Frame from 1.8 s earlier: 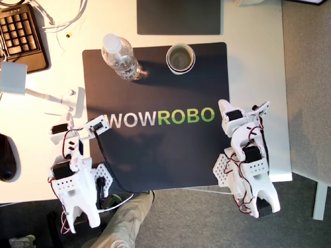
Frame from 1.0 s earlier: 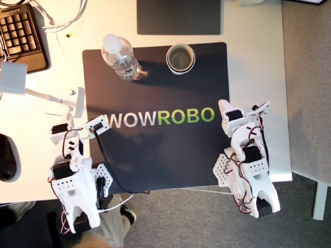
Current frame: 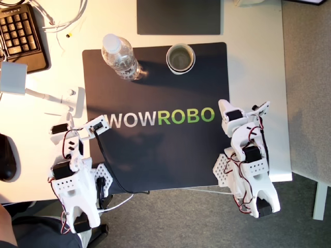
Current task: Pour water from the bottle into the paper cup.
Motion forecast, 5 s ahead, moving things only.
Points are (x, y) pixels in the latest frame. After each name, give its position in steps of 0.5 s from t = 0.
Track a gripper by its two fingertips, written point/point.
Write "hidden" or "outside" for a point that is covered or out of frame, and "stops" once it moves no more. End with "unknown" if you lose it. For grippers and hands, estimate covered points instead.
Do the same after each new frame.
clear plastic water bottle: (121, 58) (121, 58) (121, 58) (121, 58) (121, 58) (124, 54) (127, 50) (128, 39) (127, 31) (121, 40) (118, 38)
left gripper: (71, 115)/(68, 113) (94, 100)/(91, 98) (117, 85)/(113, 84) (126, 80)/(102, 84) (128, 81)/(70, 95) (130, 71)/(90, 76) (132, 61)/(109, 56) (130, 47)/(114, 36) (126, 37)/(115, 22) (120, 42)/(117, 31) (120, 41)/(117, 30)
right gripper: (220, 102)/(221, 100) (222, 97)/(223, 95) (223, 92)/(225, 90) (215, 89)/(217, 87) (200, 87)/(202, 85) (188, 82)/(201, 72) (175, 77)/(199, 60) (168, 74)/(193, 56) (163, 70)/(187, 55) (164, 68)/(188, 54) (165, 73)/(189, 58)

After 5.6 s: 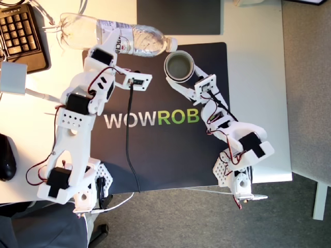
clear plastic water bottle: (115, 36) (117, 37) (128, 44) (127, 44) (130, 42) (130, 42) (129, 42) (128, 42) (127, 42) stops
paper cup: (179, 67) (178, 68) (176, 65) (182, 59) (190, 48) (190, 49) (190, 49) (190, 50) (192, 51) (195, 52) (193, 55)
left gripper: (119, 40)/(118, 28) (120, 39)/(118, 28) (128, 45)/(129, 35) (127, 47)/(128, 36) (130, 44)/(130, 33) (129, 44)/(130, 33) (128, 44)/(129, 33) stops
right gripper: (167, 78)/(191, 62) (165, 80)/(190, 65) (163, 75)/(187, 59) (168, 70)/(192, 54) (175, 58)/(201, 45) (176, 58)/(201, 46) (176, 59)/(201, 47) (176, 59)/(202, 47) (178, 60)/(204, 48) (180, 61)/(206, 49) (178, 64)/(205, 53)

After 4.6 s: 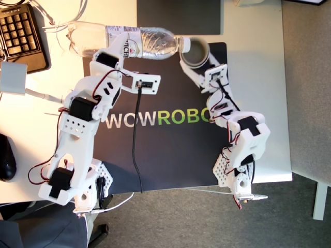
clear plastic water bottle: (126, 41) (125, 41) (125, 41) (125, 41) (125, 41) (125, 43) (124, 44) (124, 45) (125, 48) (123, 48) (120, 49)
paper cup: (195, 53) (192, 56) (190, 58) (188, 60) (186, 63) (184, 64) stops
left gripper: (126, 43)/(127, 33) (126, 44)/(128, 33) (126, 44)/(128, 33) (126, 44)/(129, 33) (126, 44)/(130, 34) (125, 46)/(129, 35) (125, 47)/(129, 36) (124, 48)/(128, 37) (125, 50)/(128, 39) (123, 51)/(125, 40) (122, 52)/(123, 41)
right gripper: (180, 61)/(206, 50) (178, 65)/(204, 53) (176, 68)/(202, 56) (174, 70)/(200, 58) (172, 72)/(198, 59) (170, 75)/(196, 61) stops

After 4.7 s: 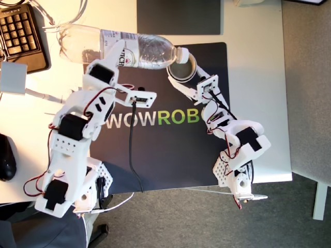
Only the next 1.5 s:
clear plastic water bottle: (121, 48) (120, 50) (119, 53) (118, 55)
left gripper: (122, 51)/(124, 40) (121, 53)/(123, 42) (121, 56)/(123, 45) (120, 57)/(122, 47)

